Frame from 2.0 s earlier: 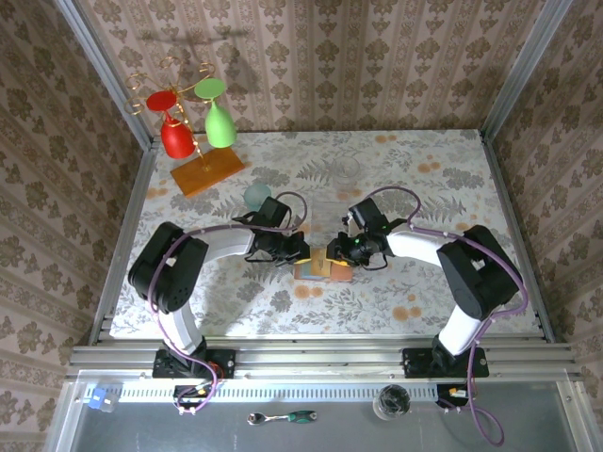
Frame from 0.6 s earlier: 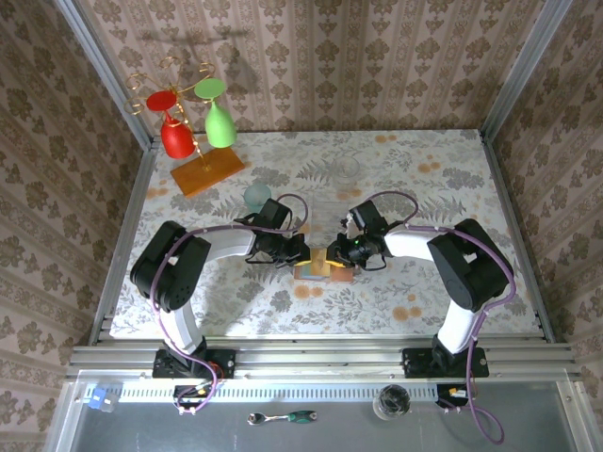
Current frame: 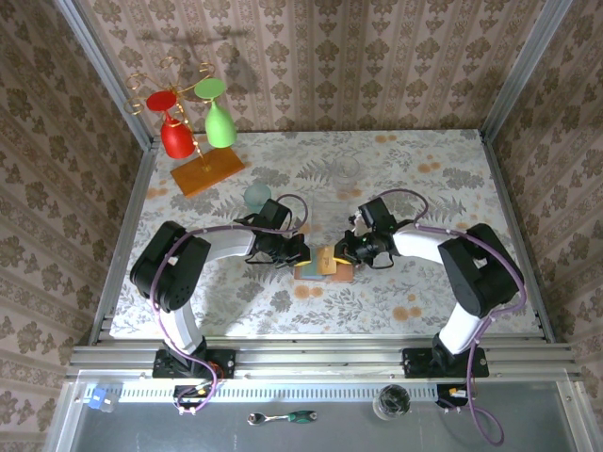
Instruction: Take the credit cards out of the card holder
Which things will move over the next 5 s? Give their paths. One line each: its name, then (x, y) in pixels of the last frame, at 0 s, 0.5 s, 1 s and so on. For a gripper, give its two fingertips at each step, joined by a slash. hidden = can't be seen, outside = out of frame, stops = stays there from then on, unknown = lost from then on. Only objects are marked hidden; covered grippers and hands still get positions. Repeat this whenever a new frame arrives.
orange credit card: (327, 260) (334, 260) (338, 246) (345, 229) (348, 216) (340, 204) (335, 211) (333, 217) (330, 224) stops
robot's left gripper: (310, 260)/(310, 260) (309, 258)/(309, 258) (301, 258)/(304, 257) (301, 263)/(303, 262) (293, 256)/(296, 254) (284, 255)/(287, 253) (275, 254)/(279, 252) (273, 257)/(276, 255) stops
robot's right gripper: (334, 256)/(335, 257) (340, 256)/(340, 256) (344, 242)/(344, 242) (349, 226)/(349, 226) (350, 212)/(350, 212) (342, 201)/(342, 201) (334, 205)/(334, 205) (334, 213)/(334, 213) (328, 219)/(328, 219) stops

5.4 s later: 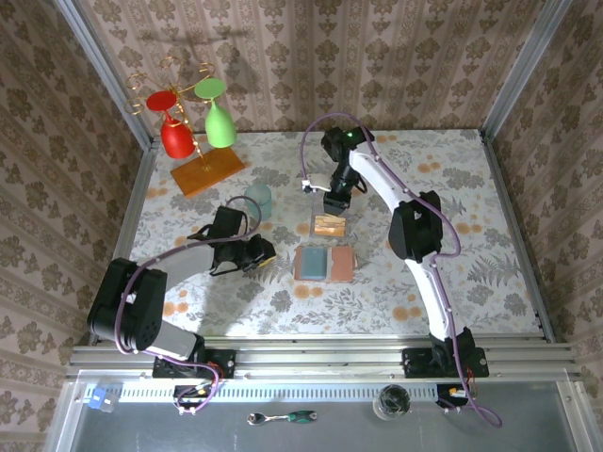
robot's left gripper: (271, 257)/(275, 254) (274, 258)/(277, 256) (275, 258)/(278, 256) (275, 259)/(279, 257) (285, 259)/(288, 257) (292, 258)/(295, 257) (297, 261)/(298, 260) stops
robot's right gripper: (329, 215)/(329, 212) (330, 216)/(330, 216) (330, 217)/(330, 217) (330, 212)/(330, 212) (329, 216)/(329, 216) (320, 232)/(320, 232) (322, 247)/(322, 247) (316, 250)/(319, 251) (313, 257)/(319, 259) (314, 261)/(320, 263) (321, 261)/(327, 262)

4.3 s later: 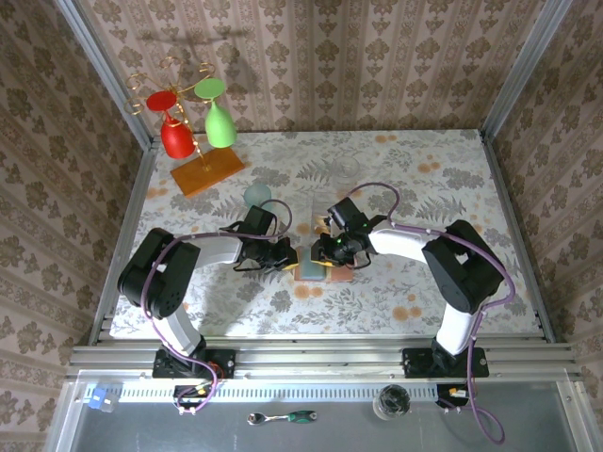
robot's left gripper: (297, 263)/(298, 262) (297, 263)/(297, 263) (297, 263)/(298, 262) (306, 257)/(309, 255) (310, 258)/(314, 255) (307, 259)/(312, 256) (311, 258)/(315, 255) (318, 253)/(322, 251) (326, 255)/(330, 253) (336, 254)/(342, 252) (340, 247)/(347, 245)
robot's right gripper: (313, 259)/(319, 261) (318, 260)/(325, 262) (321, 261)/(328, 263) (321, 261)/(328, 263) (321, 260)/(328, 262) (322, 262)/(328, 264) (322, 262)/(329, 264) (331, 248)/(338, 250) (347, 248)/(353, 251) (358, 246)/(363, 248) (357, 246)/(363, 248)

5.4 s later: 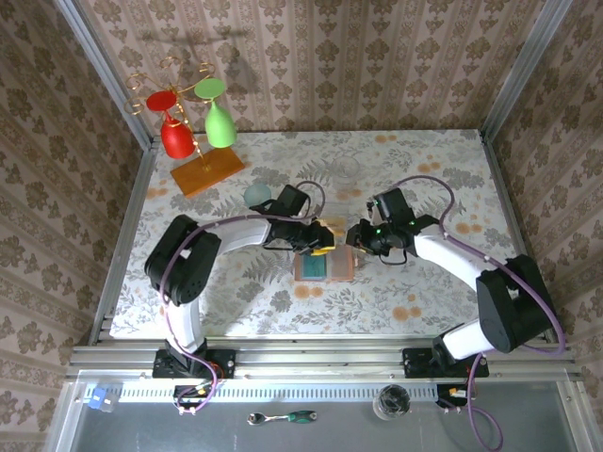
robot's left gripper: (328, 249)/(334, 247) (305, 256)/(309, 253) (302, 257)/(304, 256) (303, 259)/(304, 258) (302, 261)/(303, 260) (302, 262)/(303, 261) (301, 262)/(302, 261) (301, 262)/(302, 261) (302, 261)/(302, 261) (302, 261)/(302, 260) (305, 257)/(306, 256)
robot's right gripper: (347, 241)/(353, 244) (323, 247)/(329, 249) (319, 252)/(325, 254) (318, 255)/(324, 257) (318, 258)/(322, 259) (319, 258)/(324, 260) (321, 258)/(326, 259) (320, 256)/(323, 257) (320, 256)/(325, 257) (324, 255)/(329, 257) (327, 255)/(332, 256)

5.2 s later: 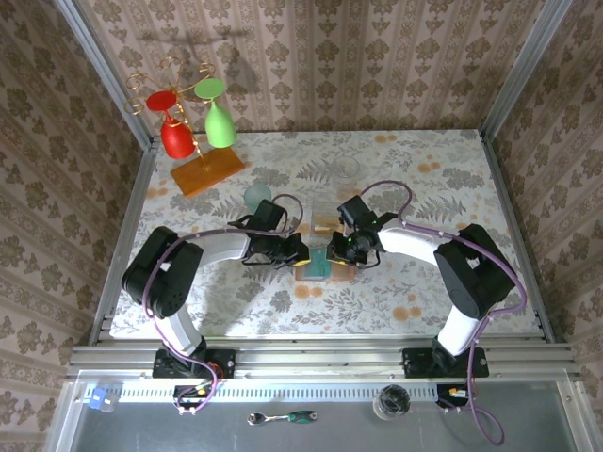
teal credit card: (319, 263) (319, 263) (319, 263) (319, 263) (318, 263) (327, 261) (333, 259) (339, 247) (348, 234) (342, 214) (335, 203)
robot's left gripper: (309, 259)/(309, 259) (308, 262)/(308, 262) (308, 263)/(308, 263) (307, 263)/(307, 263) (307, 263)/(307, 263) (307, 263)/(307, 263) (307, 262)/(308, 262) (306, 259)/(307, 259) (301, 252)/(302, 252) (295, 254)/(296, 254) (289, 255)/(290, 254)
robot's right gripper: (330, 257)/(335, 259) (328, 257)/(333, 259) (326, 260)/(330, 262) (324, 260)/(328, 262) (324, 261)/(326, 262) (332, 259)/(334, 260) (338, 254)/(339, 254) (342, 244)/(342, 244) (351, 231)/(351, 231) (345, 211)/(345, 211) (338, 200)/(338, 200)

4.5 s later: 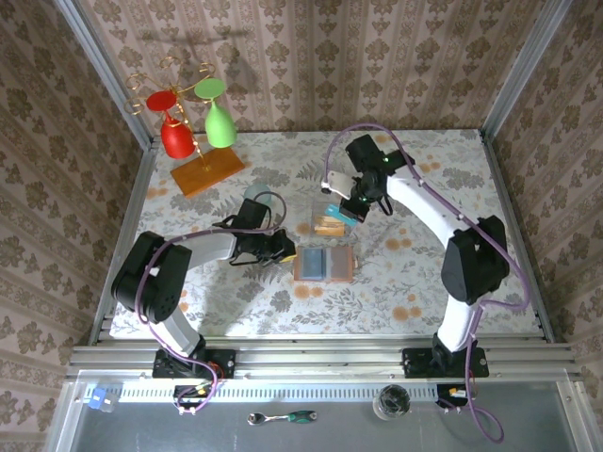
teal credit card: (342, 214) (335, 203) (334, 206) (332, 209) stops
robot's left gripper: (295, 254)/(296, 254) (289, 255)/(290, 254) (287, 254)/(288, 254) (282, 255)/(283, 254) (282, 256)/(283, 255) (281, 257)/(282, 257) (281, 258)/(282, 258) (288, 262)/(289, 261) (296, 261)/(297, 261) stops
robot's right gripper: (345, 211)/(345, 211) (338, 200)/(338, 200) (336, 203)/(336, 203) (335, 209)/(336, 205) (334, 200)/(334, 200) (333, 200)/(333, 200) (333, 202)/(333, 202) (334, 206)/(334, 206) (332, 218)/(332, 218) (322, 232)/(322, 232) (317, 249)/(317, 249)

